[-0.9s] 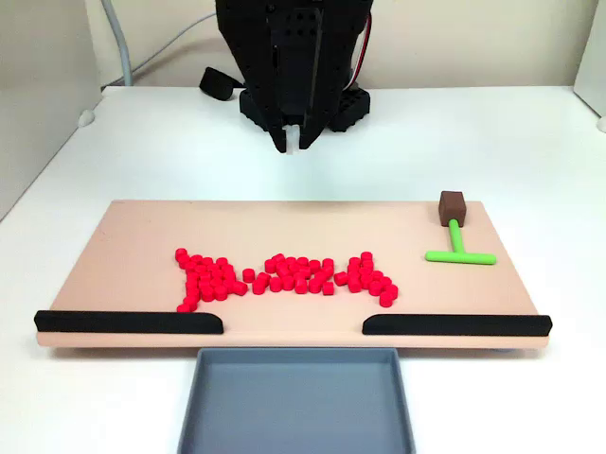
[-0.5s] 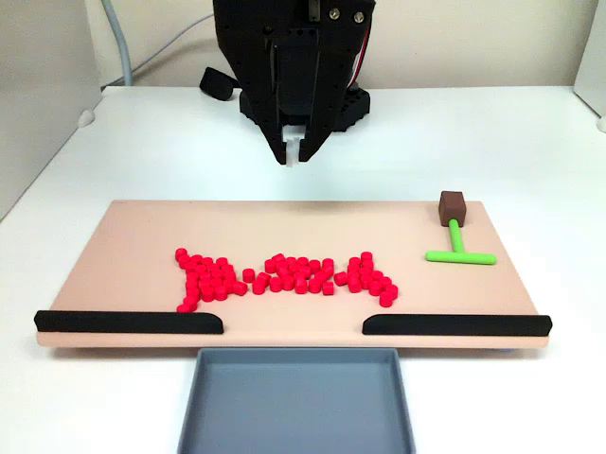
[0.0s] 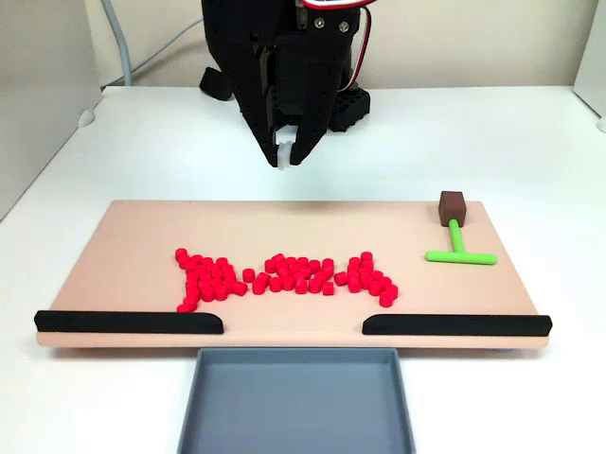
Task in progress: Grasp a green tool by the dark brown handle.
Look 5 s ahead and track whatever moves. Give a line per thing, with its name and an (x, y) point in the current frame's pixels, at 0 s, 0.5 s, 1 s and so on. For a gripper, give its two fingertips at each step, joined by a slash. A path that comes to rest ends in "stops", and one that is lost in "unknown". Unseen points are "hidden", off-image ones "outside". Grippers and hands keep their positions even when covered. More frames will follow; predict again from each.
gripper: (283, 168)/(283, 168) (283, 168)/(283, 168) (324, 168)/(324, 168) (375, 147)/(375, 147) (402, 144)/(402, 144) (419, 148)/(419, 148) (430, 164)/(431, 164) (441, 174)/(446, 174) (439, 182)/(474, 182) (430, 189)/(468, 190) (428, 202)/(467, 203)

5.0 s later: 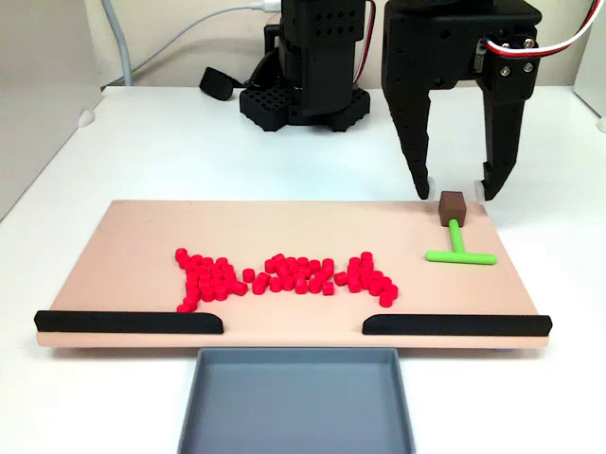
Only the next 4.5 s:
green T-shaped tool with brown handle: (456, 232) (457, 232) (450, 234) (453, 233) (457, 224) (426, 195) (360, 186) (315, 188) (300, 191) (295, 193)
gripper: (428, 202)/(467, 203) (428, 209)/(465, 211) (428, 209)/(447, 210) (432, 208)/(447, 208) (432, 205)/(447, 205) (410, 174)/(426, 174) (338, 169)/(355, 169) (297, 172)/(313, 172) (284, 174)/(300, 175) (282, 178)/(298, 178)

